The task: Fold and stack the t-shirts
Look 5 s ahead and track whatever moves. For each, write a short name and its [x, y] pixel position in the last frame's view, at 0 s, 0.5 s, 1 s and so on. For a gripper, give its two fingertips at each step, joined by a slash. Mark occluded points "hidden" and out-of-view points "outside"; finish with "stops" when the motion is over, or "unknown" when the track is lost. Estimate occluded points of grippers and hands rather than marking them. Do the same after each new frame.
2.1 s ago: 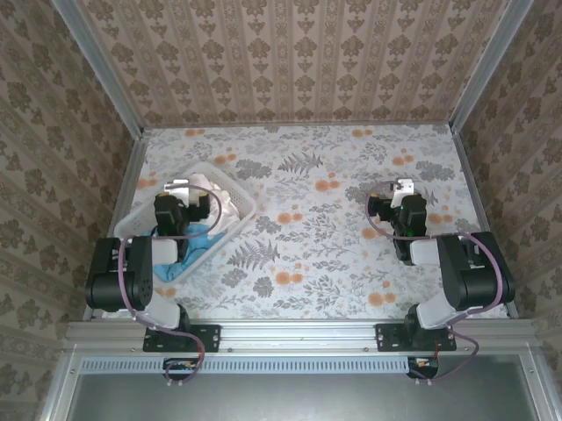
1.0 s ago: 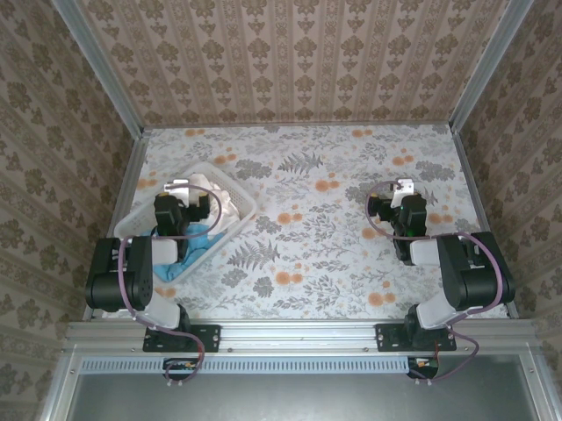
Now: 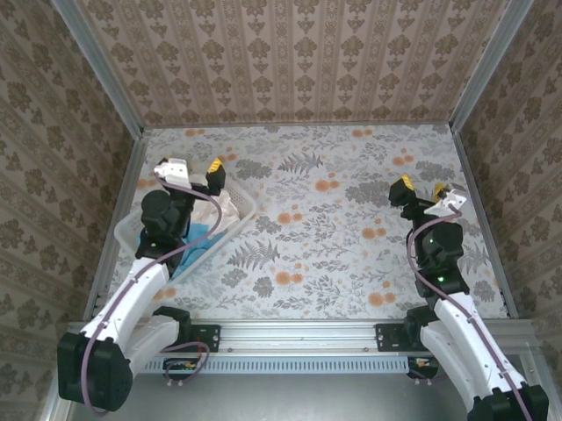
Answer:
white t-shirt with black print: [209, 205] [209, 205] [209, 205] [208, 205] [207, 205] [211, 191] [228, 147] [261, 166] [299, 200] [297, 199] [321, 195]
robot's left gripper: [180, 156]/[216, 160] [179, 163]/[208, 150] [186, 208]/[209, 196] [193, 199]/[211, 188] [197, 192]/[197, 192] [197, 136]/[197, 136] [227, 25]/[227, 25] [311, 23]/[328, 24] [260, 149]/[289, 147] [216, 176]/[245, 171] [204, 178]/[233, 168]
robot's right gripper: [404, 175]/[435, 185] [362, 173]/[386, 184] [303, 215]/[325, 213] [301, 214]/[322, 211] [301, 214]/[322, 211] [301, 214]/[322, 212] [303, 214]/[325, 211] [323, 206]/[347, 206] [358, 200]/[381, 210] [315, 197]/[336, 202] [362, 163]/[363, 163]

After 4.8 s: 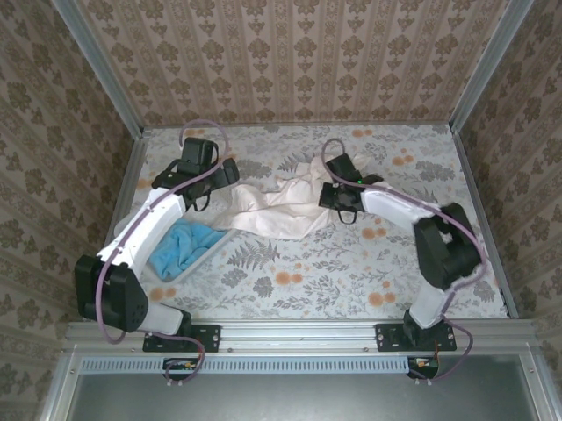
white t-shirt with black print: [297, 199] [351, 196] [382, 219] [393, 227] stops
white plastic basket: [185, 223] [184, 221] [179, 213] [155, 179] [163, 163] [174, 140] [160, 141] stops
blue t-shirt: [180, 246] [179, 243] [172, 232] [131, 184] [144, 171] [154, 145] [144, 145] stops
robot's left gripper: [201, 180]/[230, 171] [219, 182]/[246, 175] [232, 186]/[246, 184] [202, 163]/[206, 162] [208, 132]/[211, 131] [224, 138]/[226, 138] [208, 139]/[219, 140] [264, 128]/[290, 132] [316, 206]/[334, 212] [328, 200]/[344, 206] [334, 203]/[334, 204]
robot's right gripper: [328, 200]/[329, 200] [418, 159]/[419, 160] [396, 179]/[397, 180] [372, 194]/[373, 195] [369, 194]/[369, 195] [369, 195]/[369, 195] [368, 194]/[369, 195] [392, 190]/[394, 191] [406, 209]/[408, 210] stops

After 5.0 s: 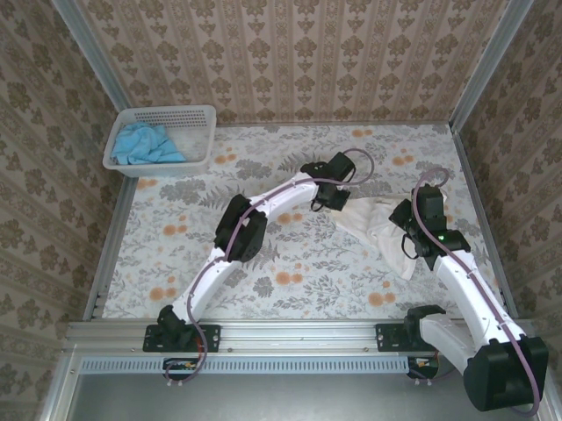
white t-shirt with black print: [392, 226] [362, 203] [287, 189] [247, 182] [254, 183] [276, 185] [297, 188] [308, 200] [318, 212] [310, 215] [296, 215]
robot's left gripper: [334, 203]/[334, 204] [308, 156]/[308, 156] [242, 83]/[242, 83] [251, 113]/[251, 113] [244, 114]/[244, 114] [215, 103]/[215, 103] [195, 97]/[195, 97] [198, 101]/[198, 101] [183, 94]/[183, 94] [217, 123]/[240, 111] [232, 159]/[252, 154]
robot's right gripper: [402, 209]/[404, 210] [397, 190]/[400, 192] [403, 156]/[409, 161] [308, 210]/[324, 216] [296, 203]/[298, 204] [354, 153]/[355, 154] [408, 149]/[409, 149] [433, 149]/[434, 149] [464, 122]/[465, 122] [371, 155]/[374, 156] [383, 167]/[400, 178]

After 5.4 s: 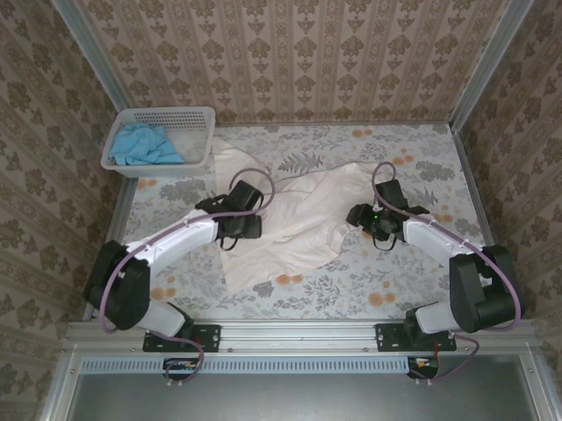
white t-shirt with black print: [285, 216] [285, 216] [285, 216] [285, 216] [285, 216] [285, 216] [285, 216] [285, 216] [305, 218] [325, 224] [325, 221]
robot's left gripper: [238, 227]/[254, 227] [229, 248]/[245, 248] [227, 256]/[242, 257] [232, 256]/[241, 256] [229, 254]/[240, 255] [235, 254]/[235, 255] [235, 249]/[235, 249] [234, 242]/[234, 242] [243, 206]/[243, 206] [273, 139]/[273, 139] [263, 92]/[263, 92]
robot's right gripper: [351, 219]/[366, 228] [335, 235]/[350, 241] [335, 236]/[351, 242] [335, 236]/[350, 242] [334, 238]/[349, 244] [335, 241]/[348, 246] [334, 248]/[345, 251] [338, 252]/[339, 252] [369, 238]/[370, 238] [405, 260]/[405, 261] [406, 265]/[406, 266]

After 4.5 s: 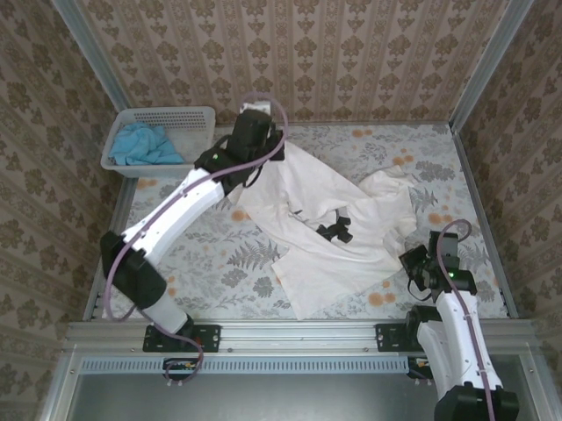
robot's left gripper: [274, 137]/[274, 137] [262, 92]/[262, 92] [241, 90]/[260, 89] [248, 177]/[264, 177] [250, 204]/[270, 203] [253, 215]/[267, 213] [259, 217]/[259, 217] [258, 230]/[258, 230] [252, 234]/[254, 234] [228, 215]/[240, 212] [229, 213]/[245, 210]
robot's right gripper: [405, 261]/[405, 261] [406, 265]/[406, 266] [410, 247]/[419, 261] [388, 183]/[404, 193] [385, 166]/[398, 171] [388, 174]/[389, 174] [389, 163]/[390, 163] [390, 127]/[391, 127] [382, 122]/[398, 129] [362, 147]/[378, 150] [384, 154]/[409, 160]

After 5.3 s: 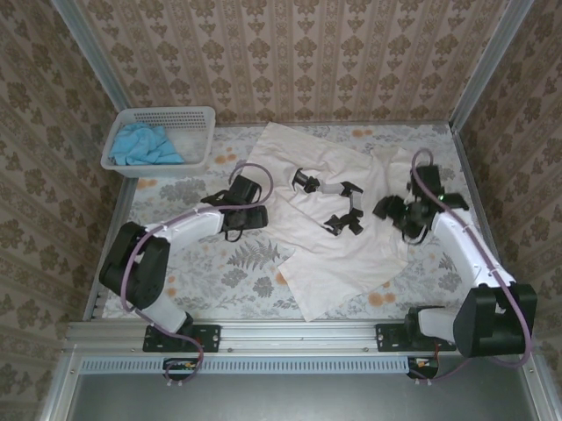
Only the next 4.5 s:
white t-shirt with black print: [328, 215] [328, 215] [324, 215] [320, 215] stops
robot's left gripper: [242, 220]/[260, 218] [251, 223]/[268, 222] [262, 226]/[262, 226] [261, 247]/[278, 245] [249, 190]/[265, 187] [251, 177]/[262, 176] [234, 177]/[246, 175] [230, 177]/[246, 173] [234, 186]/[257, 182] [225, 228]/[248, 224]
robot's right gripper: [378, 213]/[396, 226] [343, 254]/[358, 263] [361, 234]/[376, 245] [377, 235]/[391, 248] [392, 218]/[403, 229] [405, 191]/[407, 193] [420, 193]/[422, 196] [423, 182]/[432, 194] [394, 159]/[399, 163] [380, 149]/[386, 154]

